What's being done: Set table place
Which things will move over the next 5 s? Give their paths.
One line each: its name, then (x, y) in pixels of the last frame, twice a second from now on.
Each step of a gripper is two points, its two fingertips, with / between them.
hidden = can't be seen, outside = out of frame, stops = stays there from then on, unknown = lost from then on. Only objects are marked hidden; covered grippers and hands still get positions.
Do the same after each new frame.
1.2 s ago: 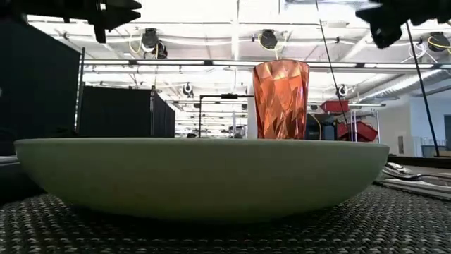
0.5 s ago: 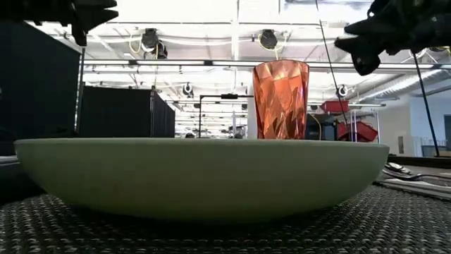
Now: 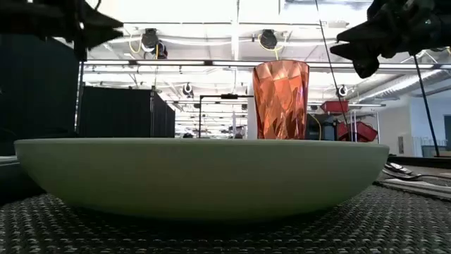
left gripper: (123, 25)/(123, 35) (128, 43)/(129, 53) (129, 54)/(130, 63) (128, 55)/(129, 64) (126, 51)/(128, 61) (125, 55)/(125, 64) (124, 66)/(122, 73) stops
right gripper: (330, 50)/(336, 37) (328, 54)/(334, 42) (327, 70)/(334, 59) (335, 69)/(344, 57) (347, 62)/(358, 49) (353, 61)/(364, 50) (349, 71)/(357, 61) (345, 74)/(352, 64) stops

